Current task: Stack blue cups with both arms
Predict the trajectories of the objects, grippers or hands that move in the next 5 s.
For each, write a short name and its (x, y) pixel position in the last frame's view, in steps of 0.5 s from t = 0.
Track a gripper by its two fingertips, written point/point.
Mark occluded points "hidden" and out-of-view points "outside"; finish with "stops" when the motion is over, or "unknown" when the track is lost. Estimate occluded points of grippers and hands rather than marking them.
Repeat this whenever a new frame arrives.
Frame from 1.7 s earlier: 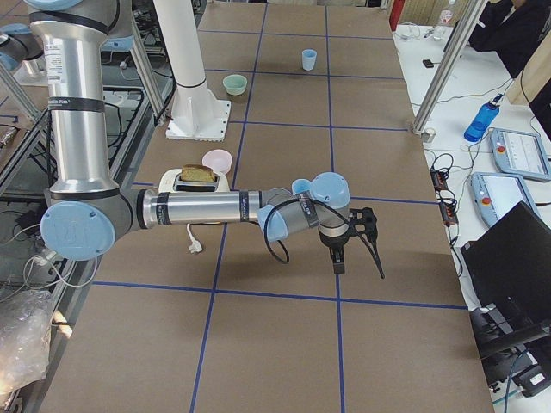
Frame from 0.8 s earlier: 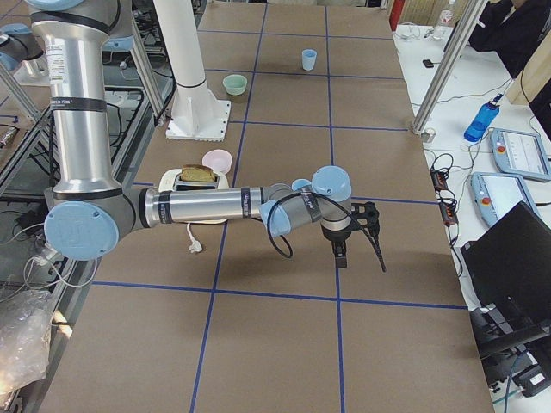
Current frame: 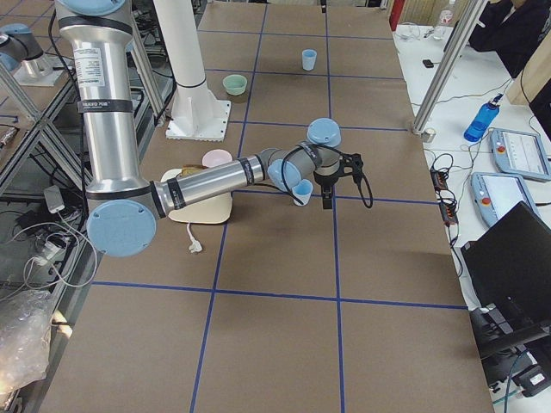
robot's left gripper: (324, 6)/(323, 12) (320, 19)/(319, 25) (314, 31)/(314, 38) (310, 40)/(309, 47) (309, 43)/(308, 51) (309, 44)/(308, 51) (309, 44)/(308, 51) (309, 46)/(308, 52) (309, 48)/(308, 53) stops
robot's right gripper: (327, 183)/(327, 206) (315, 179)/(316, 201) (311, 178)/(312, 199) (310, 178)/(311, 199) (309, 179)/(311, 200) (306, 181)/(308, 201) (301, 185)/(303, 205) stops

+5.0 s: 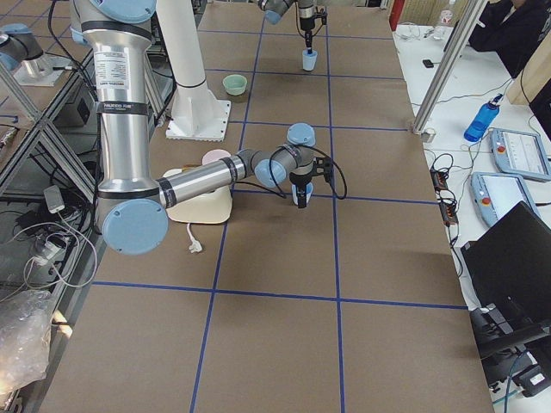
light blue cup: (302, 193) (302, 193) (302, 192) (308, 180) (314, 168) (319, 156) (320, 144) (320, 132) (320, 125) stops
light blue cup: (309, 59) (308, 58) (307, 58) (308, 66) (308, 75) (308, 83) (305, 94) (301, 105) (299, 112) stops
robot's left gripper: (309, 52)/(309, 52) (308, 50)/(308, 51) (308, 50)/(308, 50) (309, 50)/(309, 50) (313, 52)/(313, 52) (308, 74)/(308, 74) (299, 93)/(299, 93) (300, 99)/(300, 99) (298, 103)/(298, 104) stops
robot's right gripper: (299, 187)/(301, 207) (299, 189)/(301, 208) (300, 189)/(302, 207) (304, 193)/(304, 197) (309, 186)/(309, 187) (318, 162)/(318, 162) (321, 136)/(321, 137) (319, 129)/(319, 130) stops

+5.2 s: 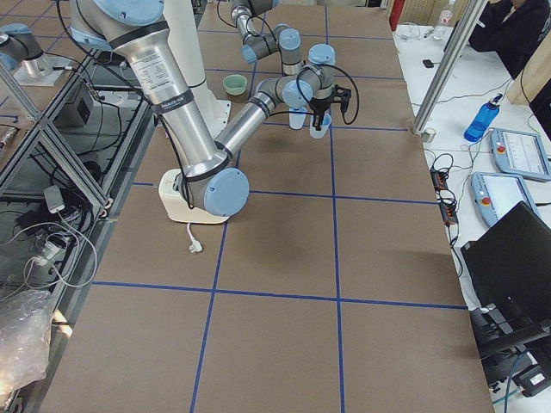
light blue cup: (320, 125) (320, 125) (319, 123) (317, 120) (313, 114) (308, 107) (302, 101) (298, 102) (298, 103) stops
robot's left gripper: (296, 108)/(297, 108) (296, 109)/(296, 110) (295, 104)/(297, 110) (299, 80)/(301, 89) (311, 45)/(310, 53) (318, 26)/(315, 34) (320, 21)/(317, 27) stops
robot's right gripper: (318, 129)/(318, 130) (318, 129)/(318, 130) (318, 129)/(318, 130) (316, 127)/(316, 127) (309, 113)/(309, 114) (307, 102)/(307, 103) (300, 104)/(299, 104) (296, 106)/(295, 106) stops

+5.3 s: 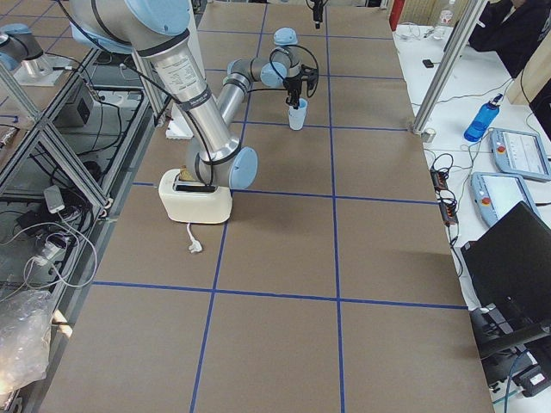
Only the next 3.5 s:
robot's left gripper: (320, 21)/(317, 27) (320, 21)/(317, 27) (323, 16)/(320, 22) (325, 6)/(322, 11) (322, 1)/(319, 6) outside/(316, 3) outside outside
robot's right gripper: (297, 107)/(296, 109) (301, 101)/(296, 113) (318, 110)/(316, 126) (335, 138)/(337, 155) (344, 177)/(350, 199) (337, 223)/(345, 249) (328, 235)/(334, 263) (329, 233)/(335, 260)

